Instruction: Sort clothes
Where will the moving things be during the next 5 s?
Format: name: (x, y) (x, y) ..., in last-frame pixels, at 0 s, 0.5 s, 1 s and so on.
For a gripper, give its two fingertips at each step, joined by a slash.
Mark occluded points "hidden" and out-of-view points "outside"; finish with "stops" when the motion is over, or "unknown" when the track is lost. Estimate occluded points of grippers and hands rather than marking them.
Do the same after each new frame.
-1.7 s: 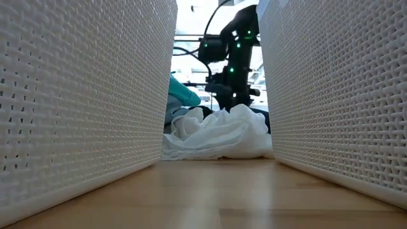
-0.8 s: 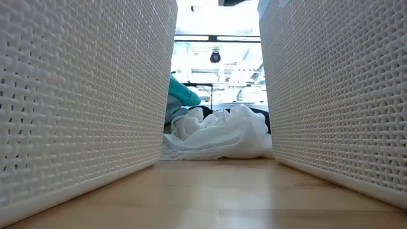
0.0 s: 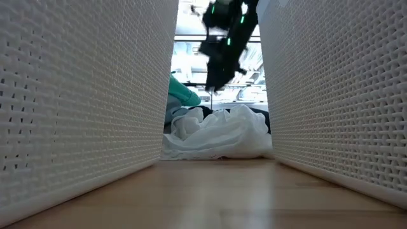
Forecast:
black garment with white tag: (215, 120) (215, 120) (215, 121) (224, 80) (243, 16) hidden hidden hidden hidden hidden hidden
right gripper: (207, 91)/(214, 92) (217, 116)/(234, 117) (214, 128)/(224, 129) (217, 55)/(223, 56) outside outside outside outside outside outside outside

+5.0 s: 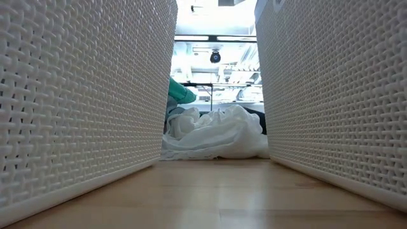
teal garment: (172, 90) (172, 90) (172, 89) (170, 87) (170, 20) hidden hidden hidden hidden (25, 99) (25, 99)

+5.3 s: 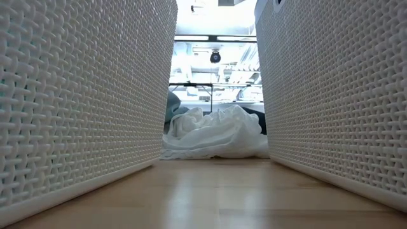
right gripper: outside outside outside outside outside outside outside (237, 17)/(247, 31) (237, 65)/(248, 73) (248, 115)/(262, 118) (253, 113)/(264, 114)

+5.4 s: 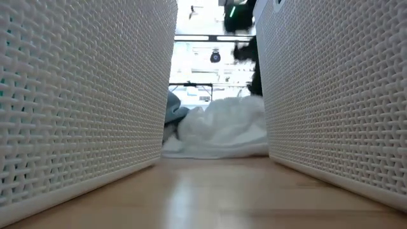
dark charcoal garment: hidden hidden hidden (255, 97) (256, 107) (258, 116) (247, 79) (237, 33) hidden hidden hidden
white garment: (229, 130) (243, 102) (229, 112) (218, 119) (218, 119) (218, 118) (210, 118) (210, 112) stops
right gripper: (256, 102)/(261, 102) outside outside (262, 68)/(267, 69) (272, 91)/(279, 92) (283, 114)/(290, 114) (271, 51)/(277, 52) outside outside outside outside

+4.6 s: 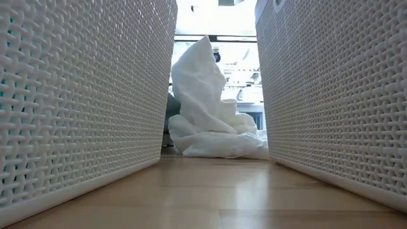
white garment: (210, 111) (210, 111) (210, 111) (210, 111) (210, 111) (210, 111) (210, 111) (210, 111) (211, 115) (212, 119) (214, 122)
right gripper: outside outside outside outside outside outside outside outside outside (195, 66)/(211, 80) (195, 76)/(208, 85)

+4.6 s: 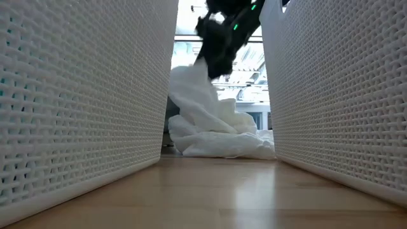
white garment: (212, 120) (215, 122) (216, 114) (209, 74) (214, 69) (213, 74) (216, 81) (219, 80) (191, 83) hidden hidden
gray-blue garment: (169, 116) (169, 119) (169, 123) hidden (169, 125) (169, 125) (169, 125) (169, 125) hidden hidden (172, 126)
right gripper: (195, 66)/(211, 80) (196, 78)/(208, 87) (199, 59)/(208, 63) outside outside outside outside outside outside outside outside
left gripper: outside outside outside outside outside outside (234, 1)/(223, 14) (234, 13)/(230, 17) outside outside outside

